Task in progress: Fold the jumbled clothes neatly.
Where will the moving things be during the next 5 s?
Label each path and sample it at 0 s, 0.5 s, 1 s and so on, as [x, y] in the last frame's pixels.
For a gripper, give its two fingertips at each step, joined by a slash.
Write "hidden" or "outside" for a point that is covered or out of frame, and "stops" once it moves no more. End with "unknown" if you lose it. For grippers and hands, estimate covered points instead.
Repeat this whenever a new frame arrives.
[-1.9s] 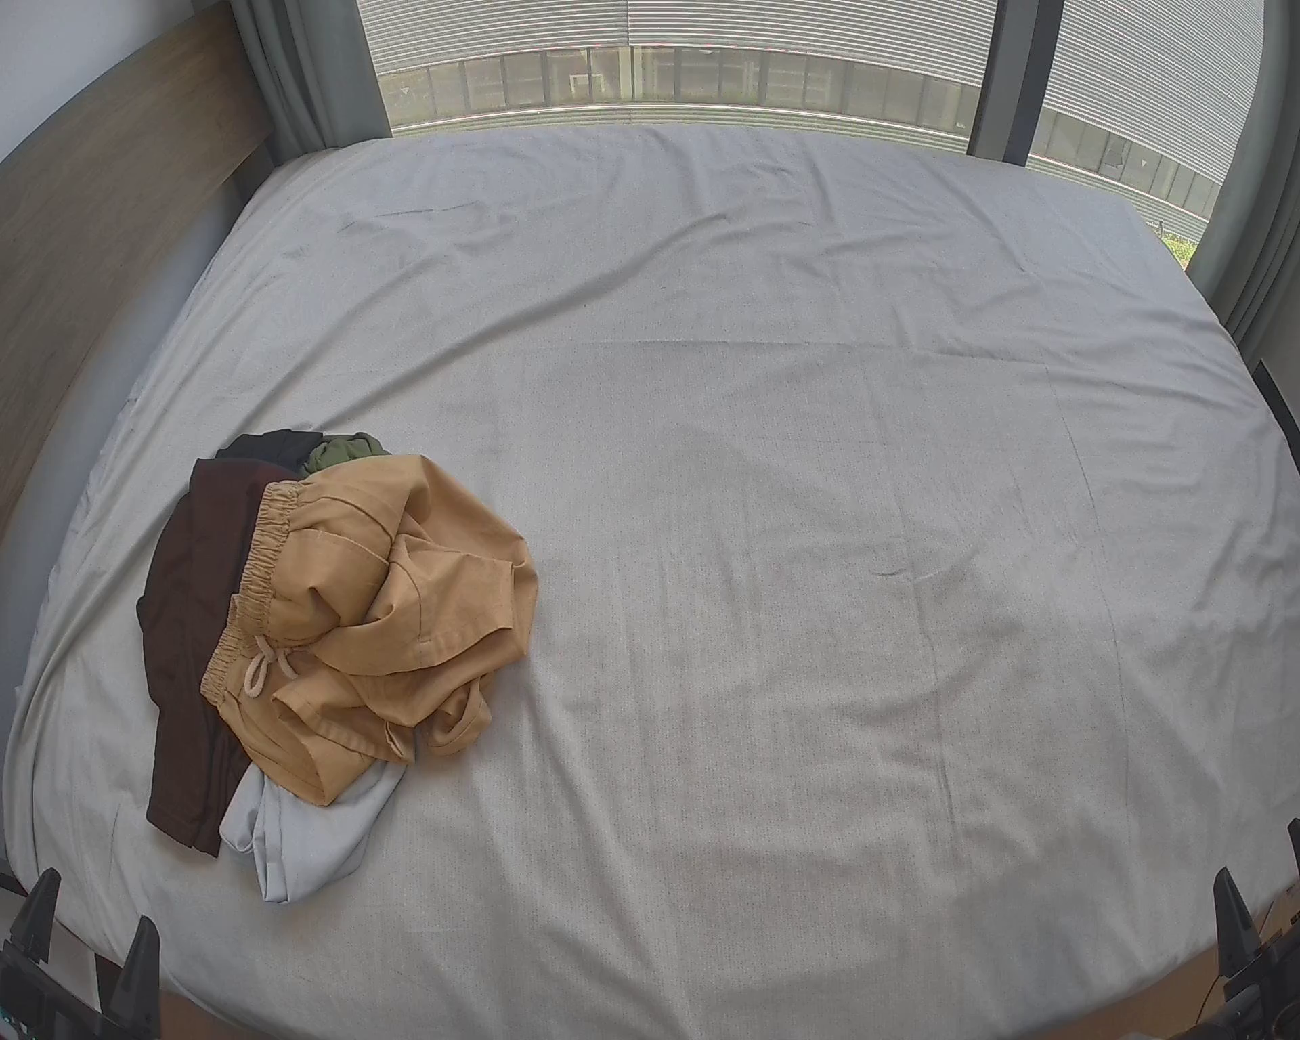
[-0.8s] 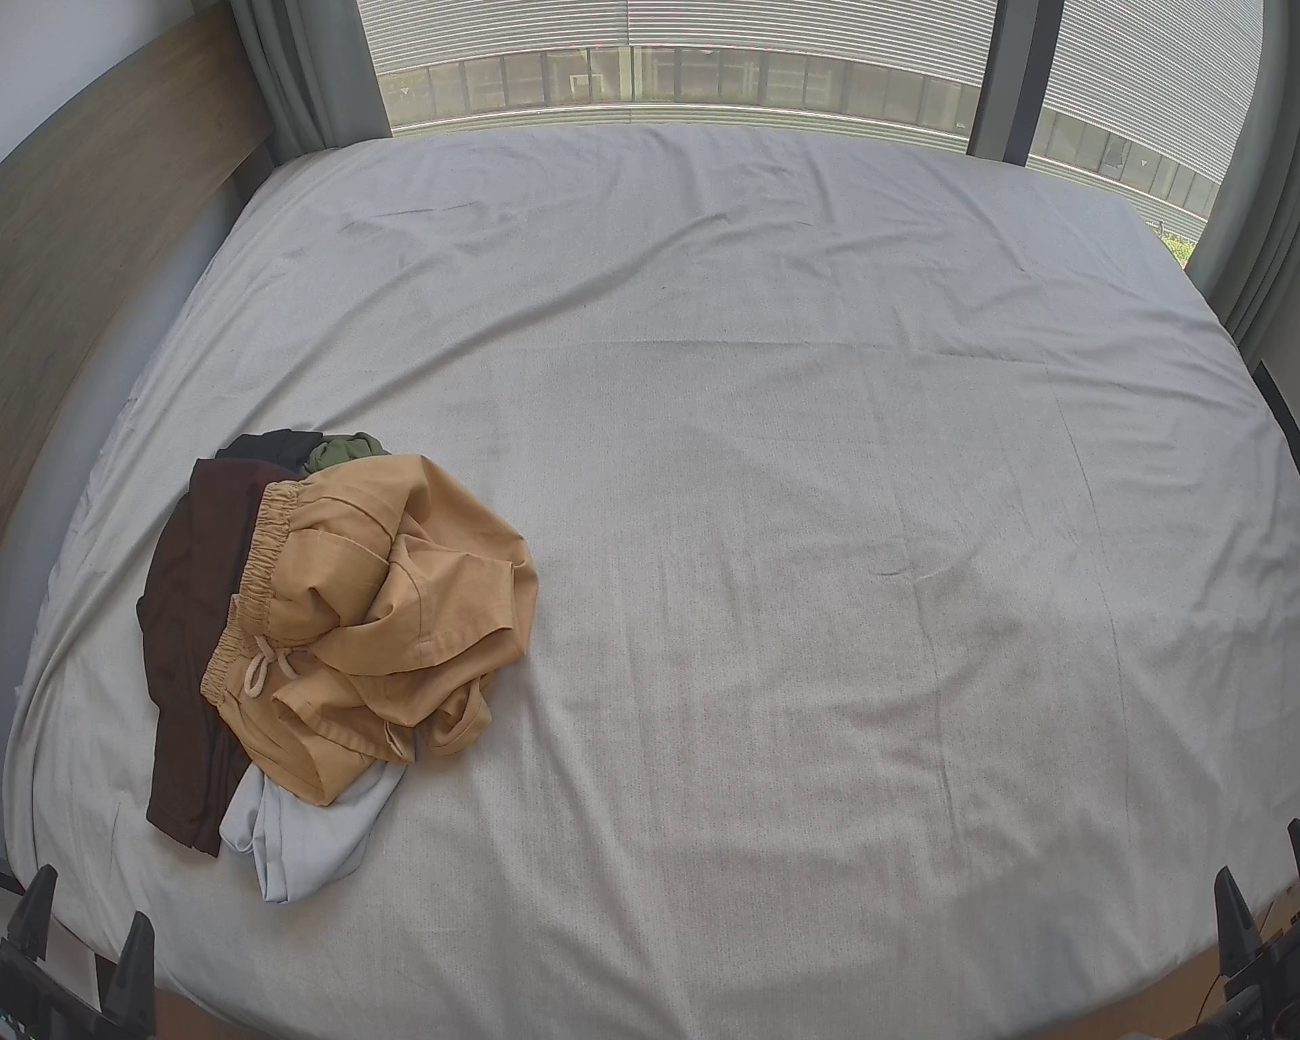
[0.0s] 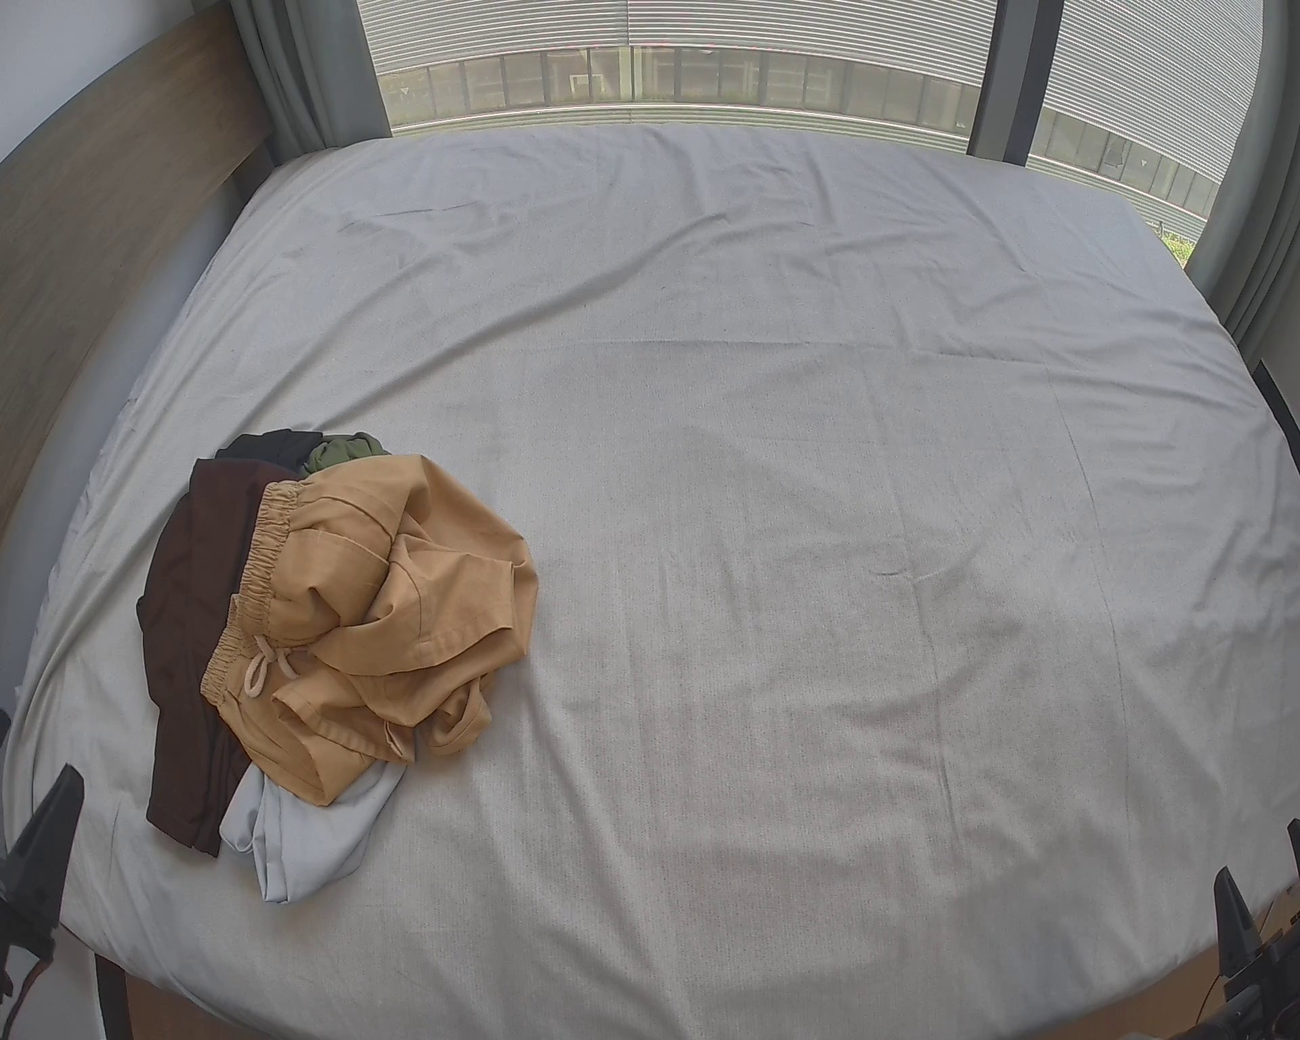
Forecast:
robot's left gripper: [4, 714]/[70, 771] [74, 606]/[121, 614] [166, 512]/[231, 503] [180, 495]/[248, 475] [206, 509]/[262, 476] [227, 537]/[279, 509] [249, 528]/[299, 502] [273, 526]/[310, 491] [285, 523]/[316, 499] [320, 533]/[322, 531] [366, 465]/[368, 464]

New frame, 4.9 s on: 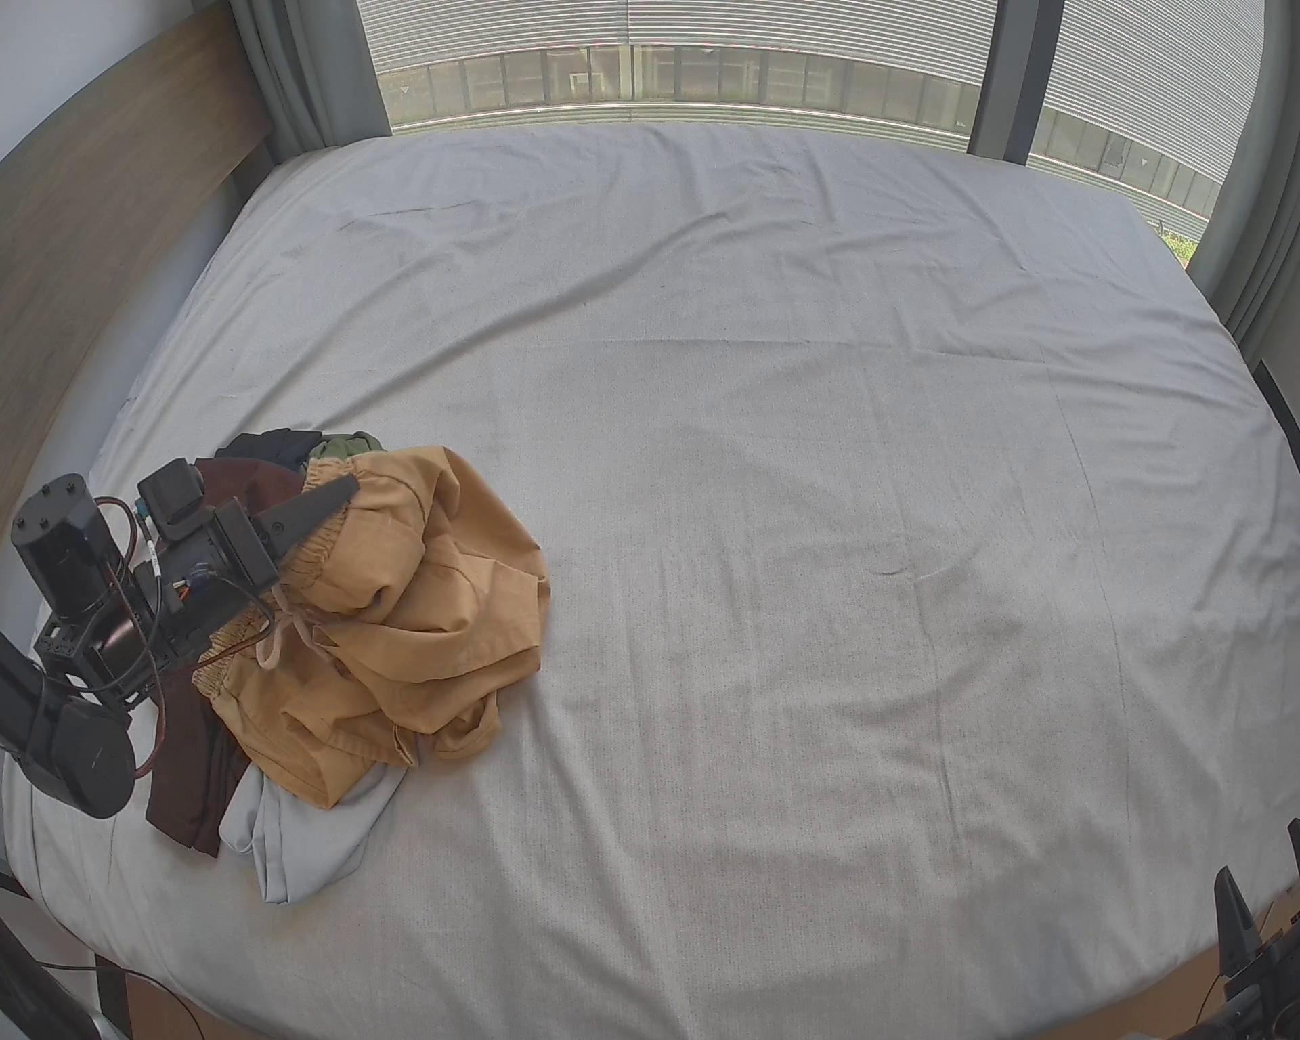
tan drawstring pants: [384, 620] [428, 636] [470, 647] [501, 634] [545, 603] [617, 514] [663, 445] [661, 440] [659, 436] [670, 488] [667, 513]
robot's left gripper: [349, 484]/[351, 483] [397, 388]/[398, 387] [445, 422]/[447, 422] [527, 354]/[529, 352] [565, 277]/[567, 274] [605, 113]/[607, 107] [613, 6]/outside [621, 31]/[621, 23] [623, 8]/[622, 0] [613, 114]/[613, 108] [602, 199]/[604, 194]

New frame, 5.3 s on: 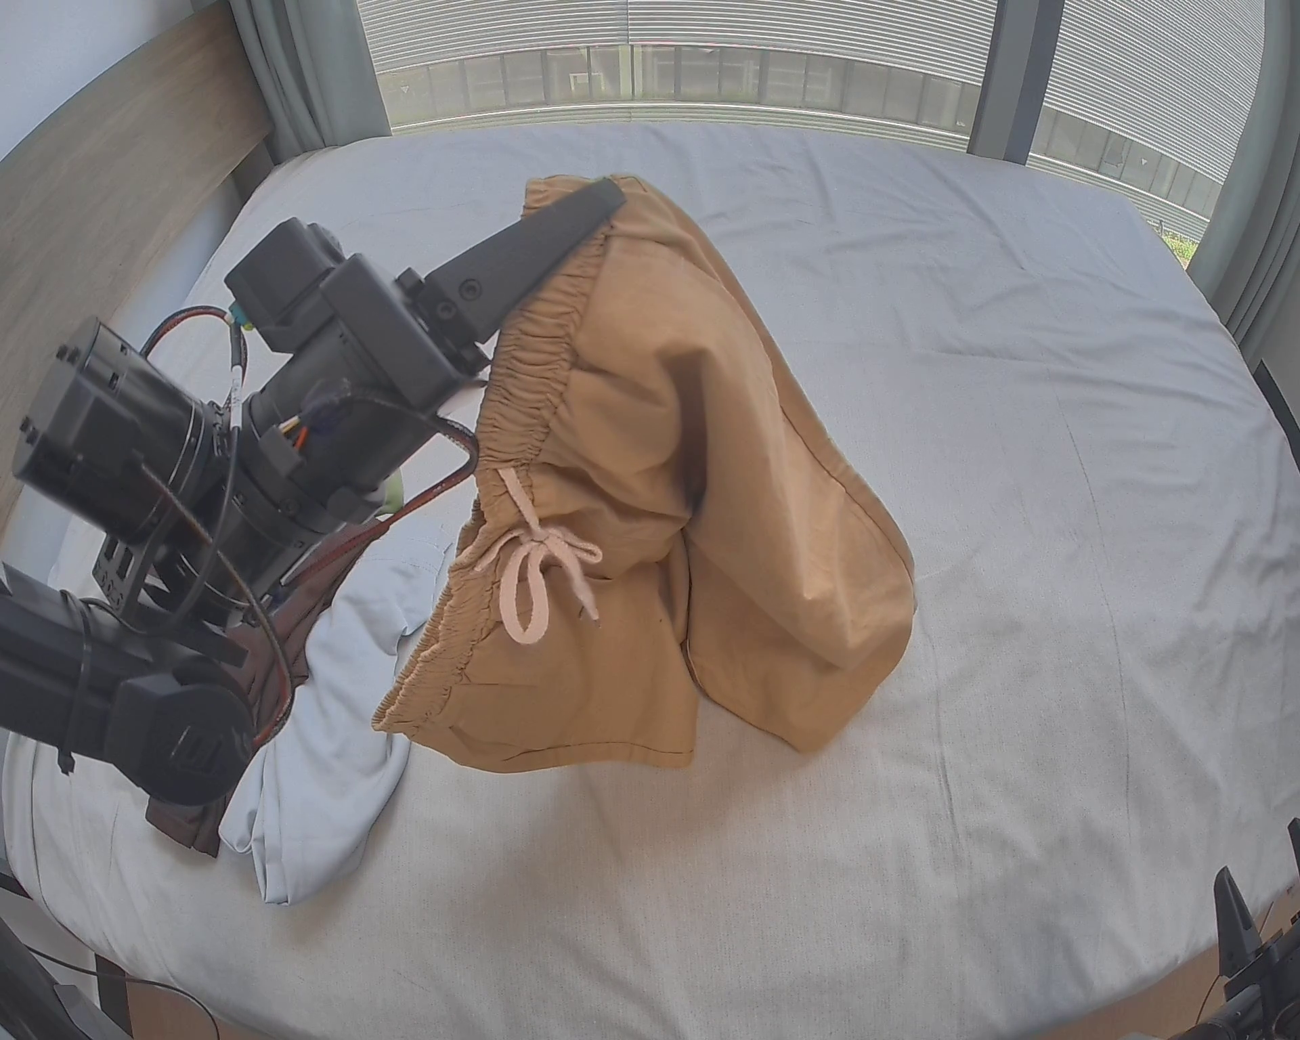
tan drawstring pants: [662, 522] [662, 518] [660, 518] [650, 520] [651, 526] [645, 524] [640, 522] [630, 519] [620, 516] [613, 518] [605, 519]
robot's left gripper: [608, 190]/[610, 186] [607, 181]/[609, 177] [603, 181]/[605, 177] [585, 180]/[587, 177] [593, 207]/[595, 204] [578, 201]/[580, 197] [574, 192]/[576, 188] [559, 184]/[561, 180] [532, 175]/[534, 171] [515, 168]/[516, 164] [501, 178]/[503, 174]
robot's right gripper: [1229, 863]/[1296, 818] [1262, 836]/outside outside [1192, 548]/[1211, 551] [1115, 469]/[1143, 494] [1000, 547]/[1045, 563] [937, 596]/[986, 618] [885, 581]/[928, 621] [867, 556]/[903, 604] [852, 539]/[886, 585] [852, 514]/[876, 553]

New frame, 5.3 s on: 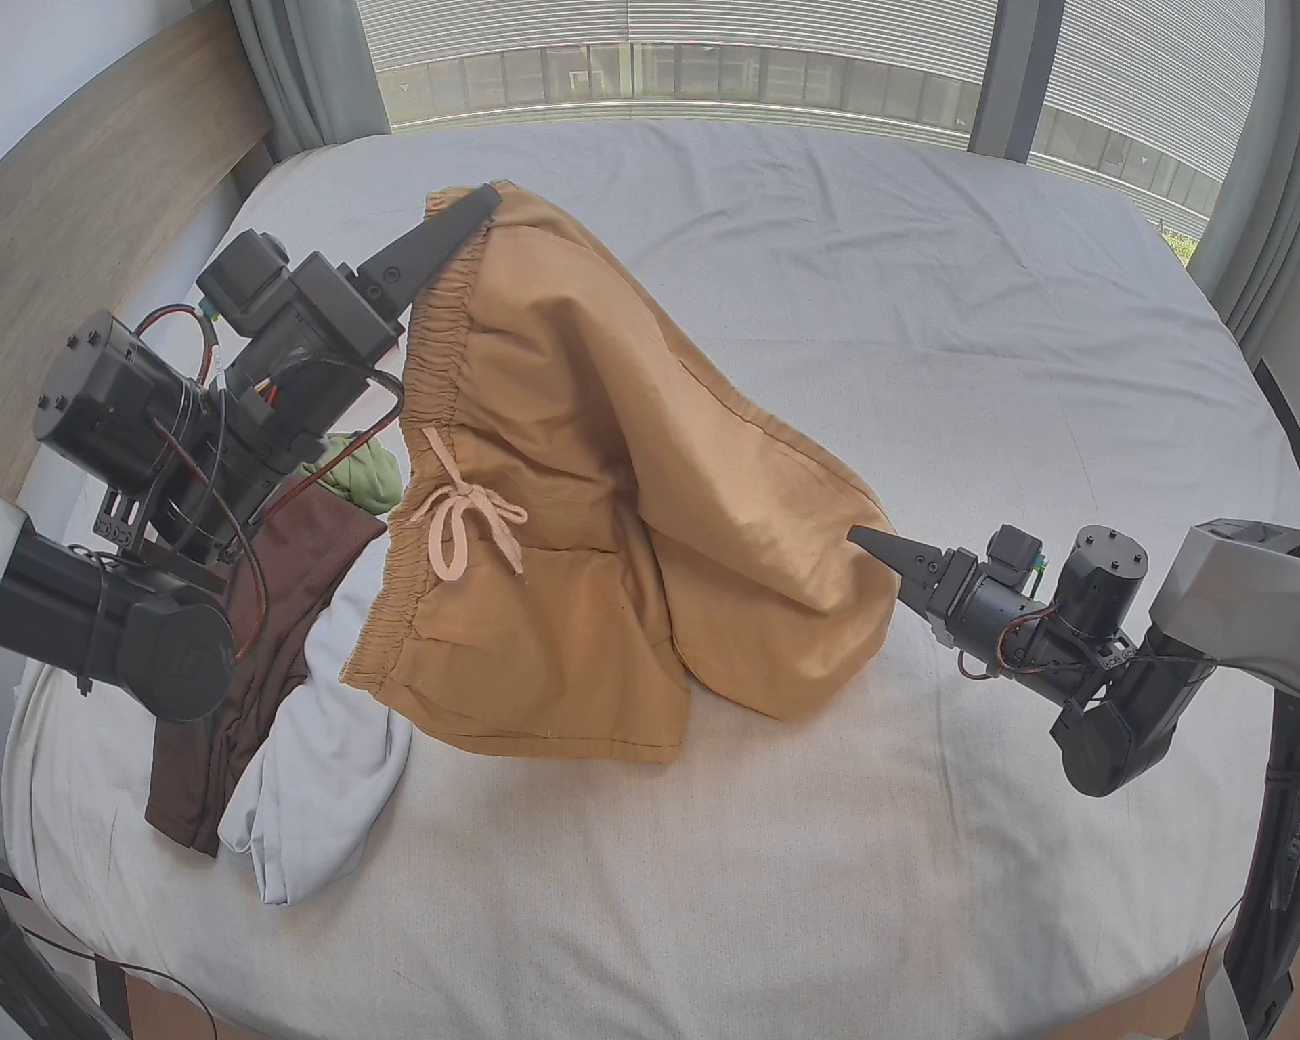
tan drawstring pants: [601, 520] [604, 524] [607, 528] [606, 530] [604, 532] [603, 534] [613, 533] [627, 568] [623, 591] stops
robot's left gripper: [487, 196]/[488, 193] [486, 215]/[487, 212] [491, 221]/[493, 218] [495, 224]/[496, 222] [498, 236]/[499, 233] [502, 244]/[504, 241] [489, 279]/[491, 276] [469, 364]/[471, 361] stops
robot's right gripper: [856, 527]/[879, 566] [906, 508]/[923, 549] [896, 516]/[914, 556] [873, 496]/[889, 537] [870, 480]/[885, 521] [872, 503]/[873, 506] [919, 473]/[920, 475] [946, 553]/[946, 554] [907, 633]/[909, 635] [923, 579]/[943, 603] [890, 599]/[911, 623]

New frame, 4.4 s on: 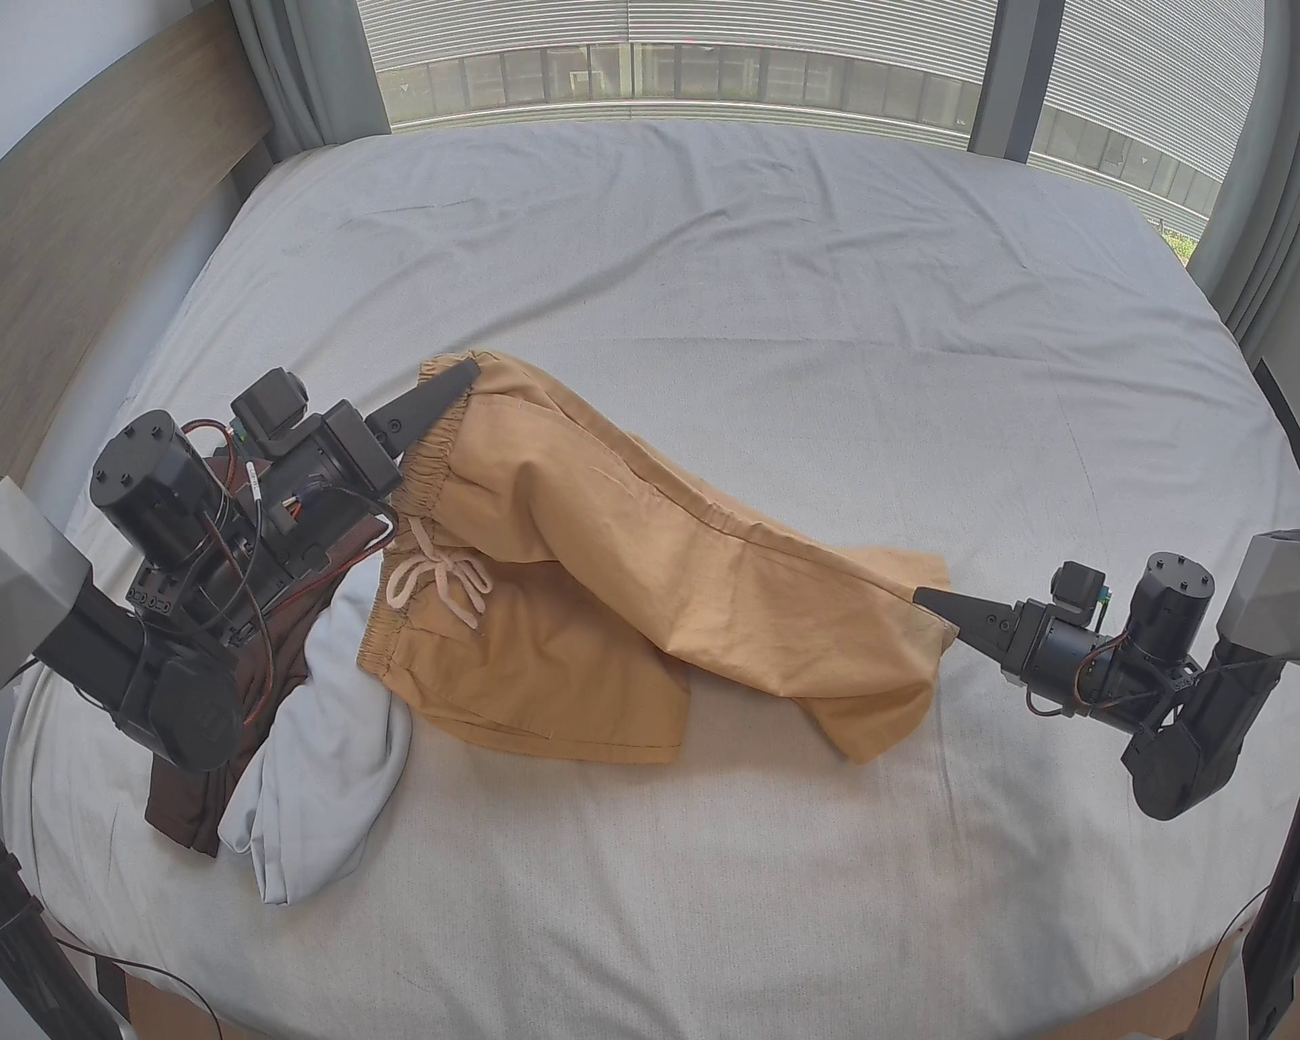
tan drawstring pants: [630, 585] [629, 584] [628, 583] [628, 582] [629, 580] [636, 574] [644, 543] [653, 509] [669, 486] [682, 470] [687, 471]
robot's left gripper: [468, 368]/[470, 366] [469, 363]/[471, 361] [469, 365]/[471, 363] [471, 367]/[473, 365] [471, 367]/[474, 365] [482, 365]/[485, 363] [477, 312]/[480, 310] [433, 262]/[435, 261] [411, 249]/[413, 248] [377, 283]/[379, 282] [366, 299]/[368, 298]
robot's right gripper: [920, 589]/[941, 612] [897, 596]/[918, 620] [880, 580]/[899, 600] [872, 560]/[889, 578] [870, 563]/[873, 566] [896, 578]/[897, 578] [950, 500]/[951, 499] [1009, 437]/[1009, 436] [1062, 384]/[1062, 384] [1097, 349]/[1097, 349] [1114, 338]/[1114, 339]

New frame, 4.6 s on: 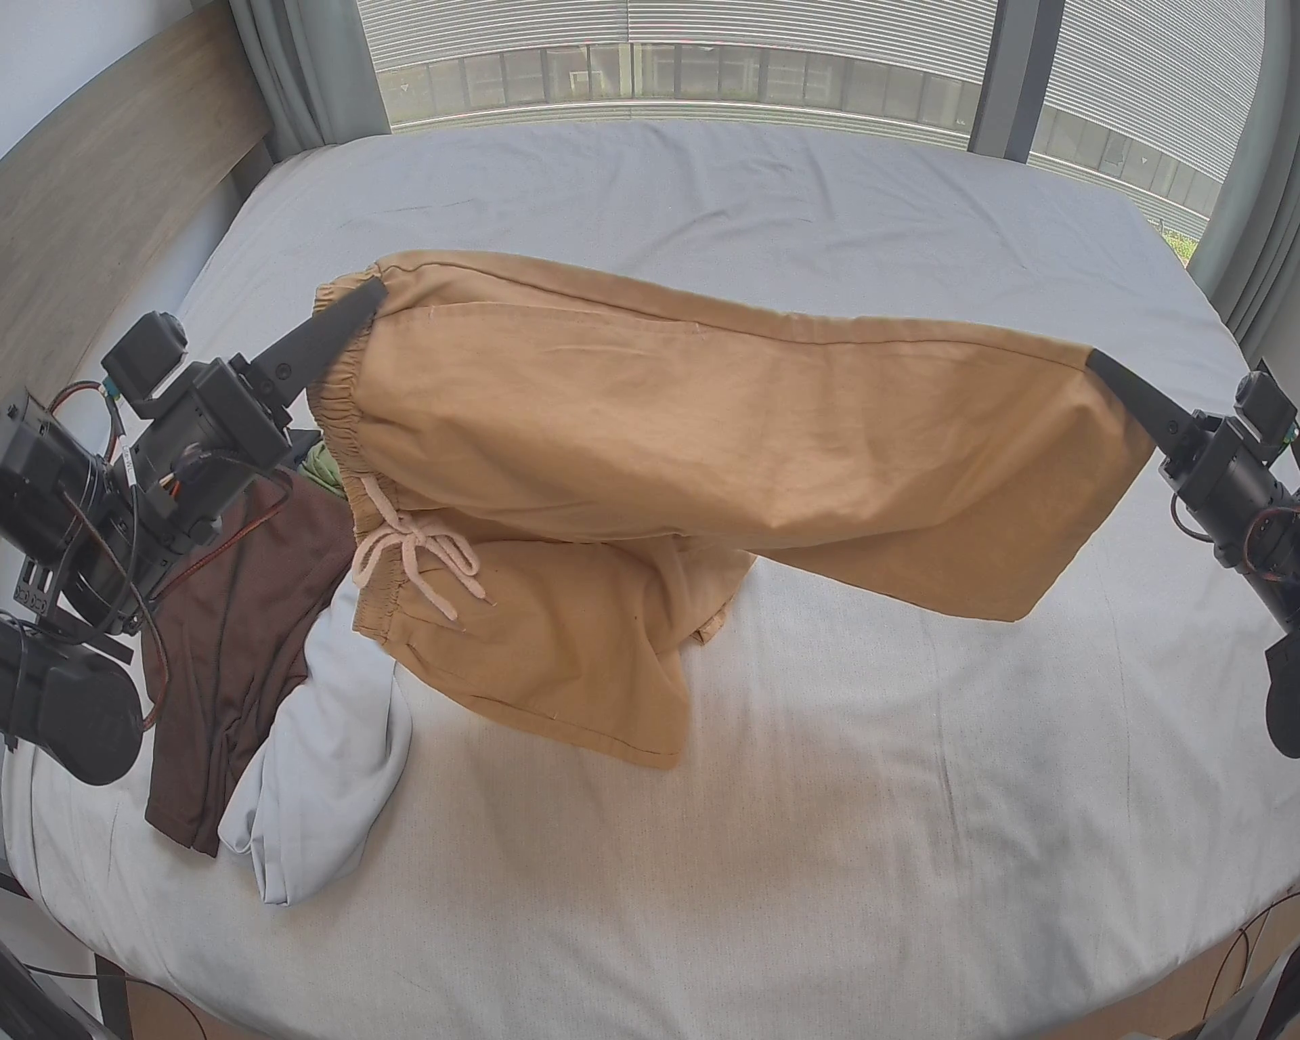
tan drawstring pants: [685, 467] [688, 472] [691, 477] [682, 482] [671, 475] [662, 466] [652, 467] [648, 473] [648, 473] [644, 501] [642, 520]
robot's left gripper: [372, 286]/[374, 285] [359, 305]/[361, 304] [336, 340]/[338, 339] [314, 354]/[316, 354] [329, 349]/[331, 348] [347, 344]/[350, 343] [365, 330]/[368, 328] [388, 325]/[392, 323] [400, 320]/[403, 319] [400, 325]/[411, 319] [384, 348]/[438, 319]
robot's right gripper: [1099, 349]/[1099, 350] [1121, 330]/[1121, 331] [1142, 310]/[1141, 311] [1100, 345]/[1100, 346] [1065, 351]/[1066, 351] [1022, 324]/[1022, 325] [982, 327]/[983, 328] [958, 332]/[959, 333] [943, 320]/[944, 321] [923, 312]/[927, 315] [912, 290]/[948, 313]

